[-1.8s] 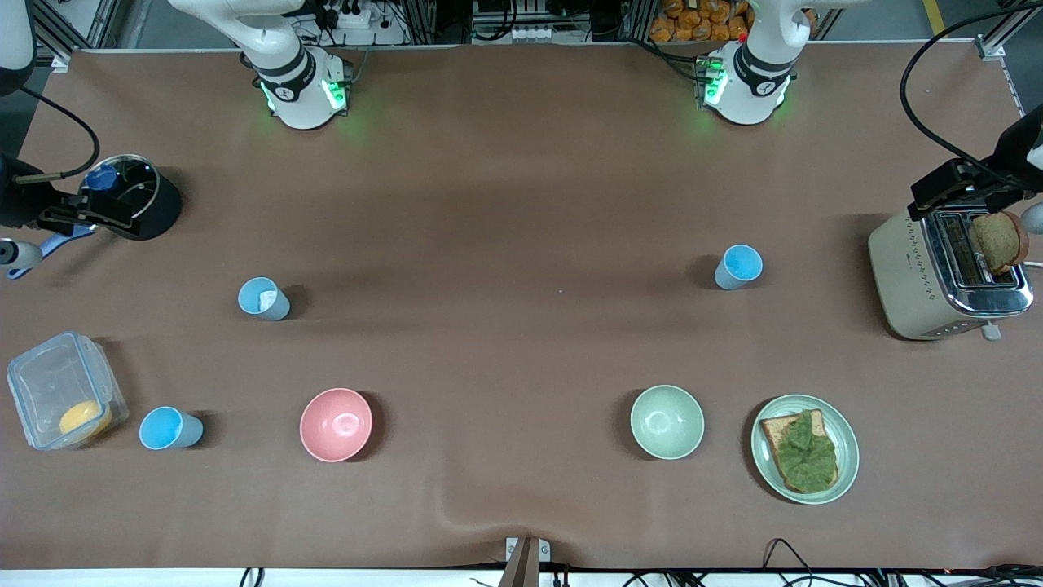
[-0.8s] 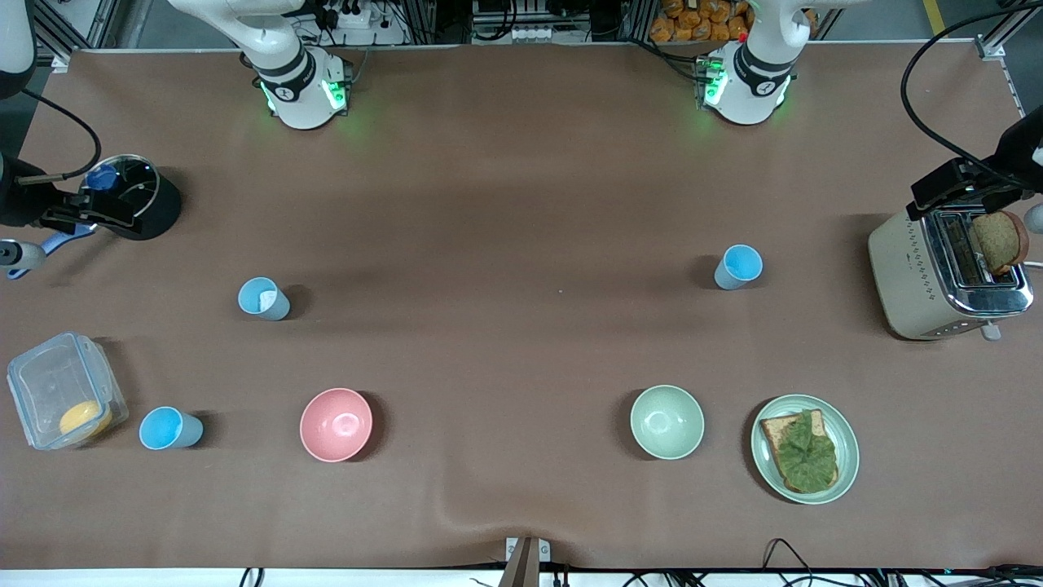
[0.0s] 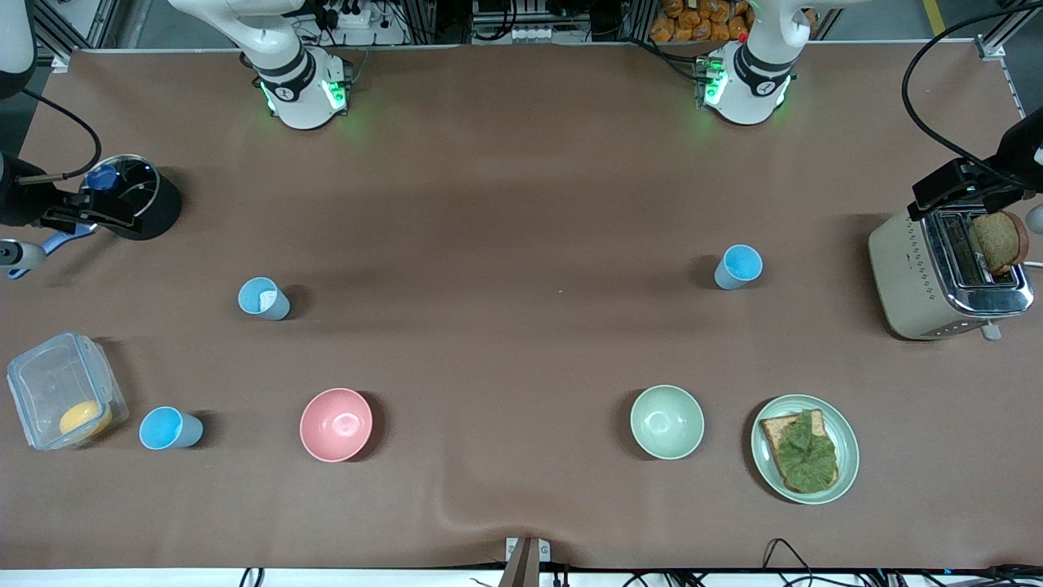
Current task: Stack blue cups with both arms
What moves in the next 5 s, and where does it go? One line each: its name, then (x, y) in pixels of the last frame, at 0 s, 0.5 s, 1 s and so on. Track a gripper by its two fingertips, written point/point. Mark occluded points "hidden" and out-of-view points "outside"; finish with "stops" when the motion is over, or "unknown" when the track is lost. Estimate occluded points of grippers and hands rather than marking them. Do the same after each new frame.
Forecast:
blue cup with pale interior: (264, 298) (264, 298) (264, 298) (264, 298) (264, 298) (264, 298) (264, 298) (264, 298) (264, 298) (279, 296) (343, 289)
robot's right gripper: (78, 228)/(138, 227) (77, 228)/(138, 227) (77, 228)/(138, 227) (77, 228)/(138, 227) (83, 230)/(143, 229) (148, 285)/(199, 284) (199, 302)/(244, 297) (202, 301)/(245, 294) (230, 299)/(253, 296) (263, 293)/(265, 293) (325, 287)/(326, 287)

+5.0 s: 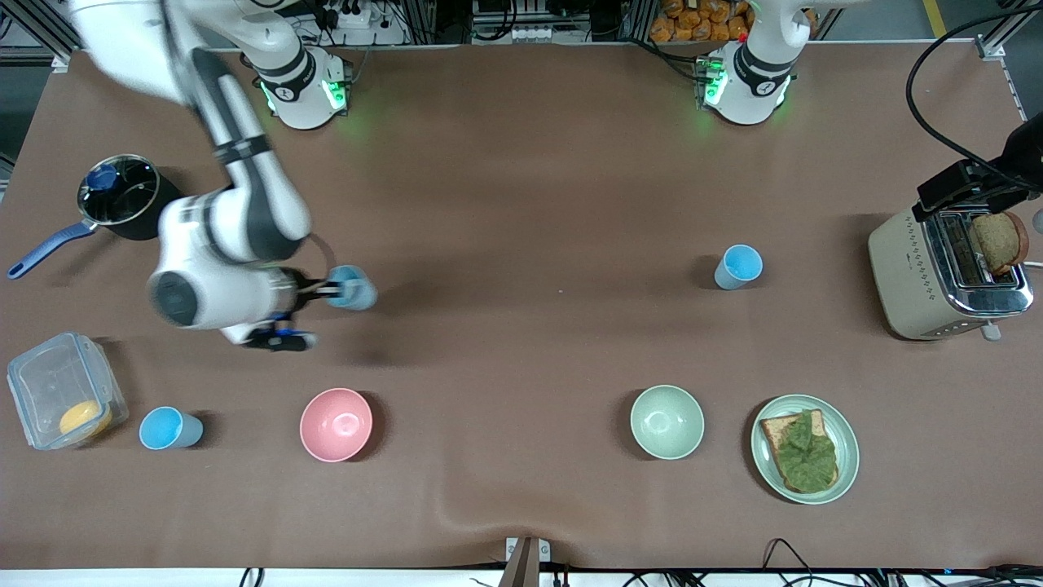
blue cup with pale interior: (350, 289) (476, 269) (503, 274) (518, 279) stops
bright blue cup: (738, 267) (738, 267) (738, 267) (738, 267) (738, 267) (738, 267) (738, 267) (738, 267) (738, 267) (738, 267) (707, 263)
robot's left gripper: (919, 216)/(988, 208) (919, 216)/(988, 208) (926, 217)/(993, 208) (912, 226)/(977, 217) (893, 225)/(960, 224) (813, 253)/(873, 258) (739, 274)/(789, 279) (710, 272)/(754, 276) (696, 263)/(738, 266) (706, 265)/(733, 266) (723, 269)/(725, 269)
robot's right gripper: (335, 285)/(336, 286) (465, 261)/(466, 262) (503, 270)/(505, 271) (493, 272)/(515, 278) (391, 291)/(436, 308) (251, 299)/(304, 311) (94, 268)/(151, 273) (89, 238)/(147, 243) (93, 238)/(151, 243) stops

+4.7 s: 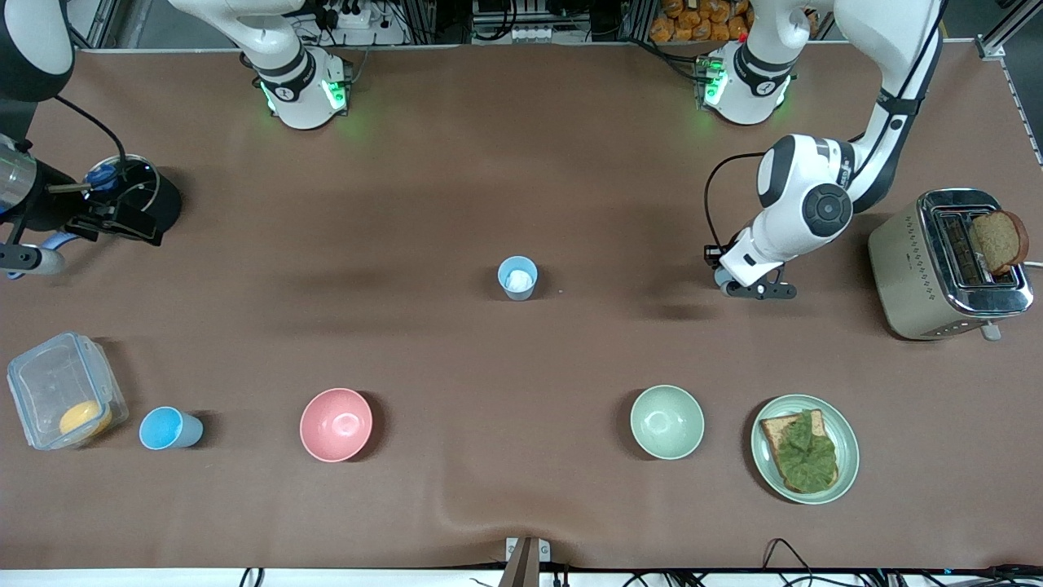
bright blue cup: (738, 267) (681, 258) (623, 249) (565, 240) (544, 249) (525, 259) (520, 267) stops
robot's left gripper: (714, 265)/(726, 266) (721, 275)/(723, 275) (656, 251)/(658, 251) (548, 225)/(549, 225) (500, 227)/(502, 228) (502, 241)/(504, 242) (505, 251)/(508, 251) (500, 252)/(513, 255) (512, 270)/(557, 275) (645, 282)/(699, 279) (788, 245)/(847, 243)

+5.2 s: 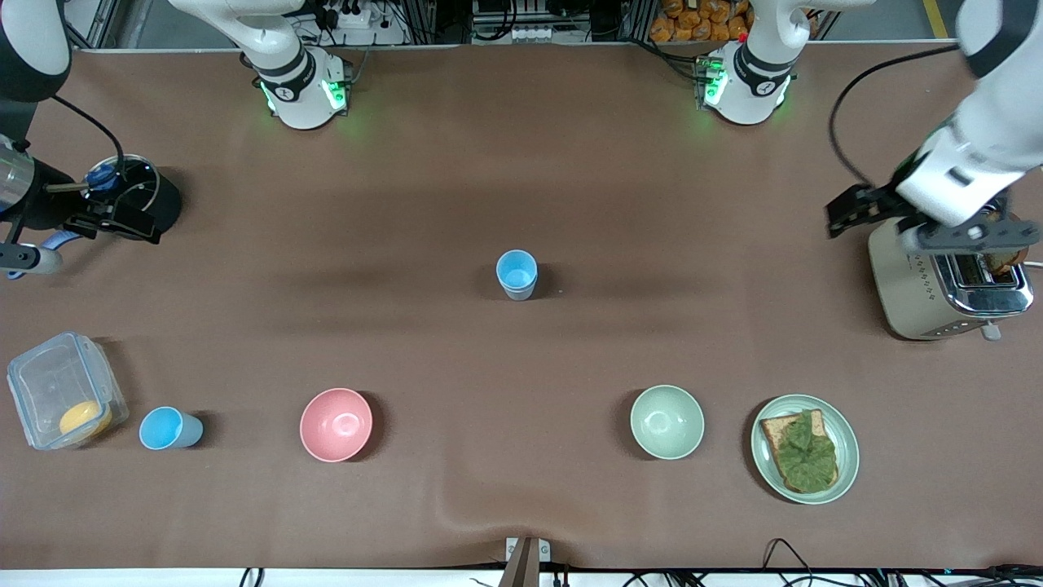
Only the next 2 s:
robot's left gripper: (835, 232)/(898, 230) (899, 204)/(966, 201) (908, 205)/(977, 201) (909, 228)/(978, 222) (908, 227)/(977, 222)

